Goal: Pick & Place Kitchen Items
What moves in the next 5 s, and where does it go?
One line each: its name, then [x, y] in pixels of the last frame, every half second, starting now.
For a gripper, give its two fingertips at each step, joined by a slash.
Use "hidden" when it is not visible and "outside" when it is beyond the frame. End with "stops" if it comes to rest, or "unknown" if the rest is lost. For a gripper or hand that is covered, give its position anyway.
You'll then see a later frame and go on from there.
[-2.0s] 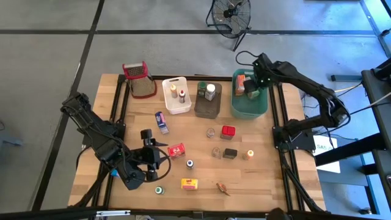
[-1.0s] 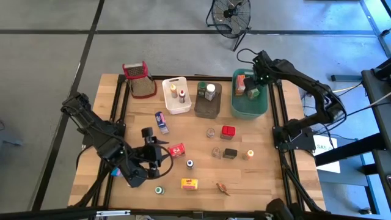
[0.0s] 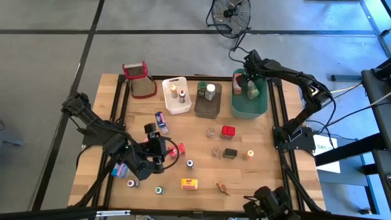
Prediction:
green juice carton: [252, 90] [252, 90] [251, 90] [253, 90] [255, 89] [257, 87] hidden [263, 90] [262, 92] stops
robot's right gripper: [243, 80]/[253, 75] [243, 82]/[253, 78] [242, 82]/[251, 78] [244, 82]/[249, 79] [247, 79]/[251, 77] [248, 76]/[253, 74] [255, 79]/[261, 77] [261, 88]/[266, 88] [261, 89]/[266, 89] stops

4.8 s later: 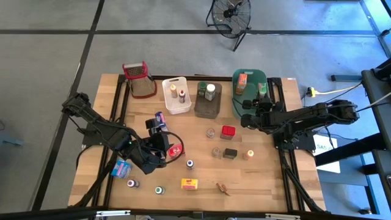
green juice carton: [261, 93] [260, 89] [258, 85] [250, 81] [241, 103] [232, 125] [225, 140] [224, 142] stops
robot's left gripper: [171, 134]/[173, 143] [171, 134]/[173, 143] [171, 134]/[173, 143] [172, 129]/[174, 139] [190, 123]/[192, 133] [209, 126]/[209, 137] [216, 133]/[214, 143] [215, 137]/[213, 146] [213, 143]/[210, 153] [215, 141]/[213, 151] [214, 140]/[212, 151]
robot's right gripper: [259, 90]/[264, 90] [262, 88]/[266, 89] [255, 82]/[260, 83] [246, 84]/[251, 82] [237, 127]/[239, 121] [236, 140]/[237, 134] [227, 143]/[227, 137] [226, 143]/[226, 137] [225, 144]/[225, 138] [225, 142]/[225, 136] [224, 141]/[224, 135]

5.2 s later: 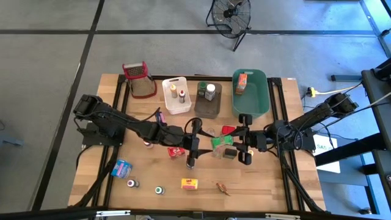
green juice carton: [222, 142] [222, 142] [221, 141] [221, 140] [220, 139] [217, 138] [213, 137] [209, 136] [205, 136] stops
robot's left gripper: [214, 139]/[212, 152] [217, 134]/[216, 148] [217, 132]/[217, 146] [217, 133]/[217, 144] [217, 134]/[216, 145] [217, 133]/[217, 142] [213, 131]/[213, 140] [200, 131]/[200, 139] [197, 132]/[196, 139] stops
robot's right gripper: [224, 141]/[224, 135] [223, 141]/[224, 135] [225, 144]/[225, 138] [224, 143]/[224, 137] [223, 143]/[223, 137] [222, 143]/[222, 137] [219, 139]/[221, 126] [219, 141]/[219, 128] [217, 137]/[218, 124] [210, 145]/[209, 128] [207, 143]/[205, 127]

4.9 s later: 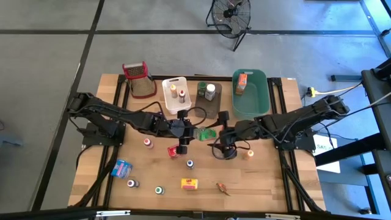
green juice carton: [205, 134] [205, 134] [205, 134] [205, 133] [204, 131] [215, 126] [247, 112] [262, 94] [265, 82] [259, 82] [256, 83]
robot's left gripper: [198, 129]/[198, 137] [198, 129]/[197, 137] [198, 129]/[198, 137] [198, 128]/[198, 136] [198, 126]/[198, 136] [195, 126]/[194, 138] [184, 122]/[184, 133] [179, 122]/[179, 133] [175, 123]/[175, 133] [169, 115]/[171, 126] [169, 117]/[171, 127]
robot's right gripper: [207, 144]/[205, 128] [206, 142]/[204, 126] [205, 139]/[204, 127] [204, 138]/[203, 129] [204, 137]/[203, 129] [210, 130]/[211, 123] [233, 105]/[237, 100] [260, 79]/[266, 76] [259, 74]/[265, 72] [254, 77]/[260, 76] [254, 78]/[259, 77]

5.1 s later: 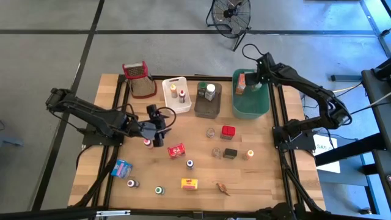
robot's left gripper: [169, 118]/[171, 128] [171, 121]/[172, 131] [171, 122]/[172, 132] [171, 123]/[172, 134] [171, 123]/[172, 134] [171, 123]/[172, 133] [172, 122]/[173, 133] [179, 128]/[178, 140] [182, 130]/[180, 141] [188, 145]/[184, 155] [192, 156]/[187, 166]
robot's right gripper: [254, 78]/[259, 78] [255, 80]/[260, 80] [255, 80]/[260, 80] [254, 80]/[261, 80] [254, 78]/[261, 77] [254, 72]/[261, 71] [241, 71]/[247, 65] [233, 107]/[232, 97] [233, 145]/[229, 134] stops

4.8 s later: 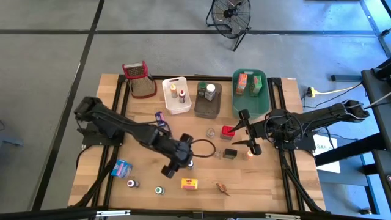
robot's left gripper: [191, 157]/[186, 167] [192, 156]/[187, 165] [194, 157]/[188, 165] [193, 160]/[188, 168] [192, 161]/[188, 166] [192, 161]/[189, 166] [194, 156]/[191, 161] [194, 140]/[191, 146] [186, 105]/[185, 111] [177, 84]/[178, 89] [167, 84]/[169, 89]

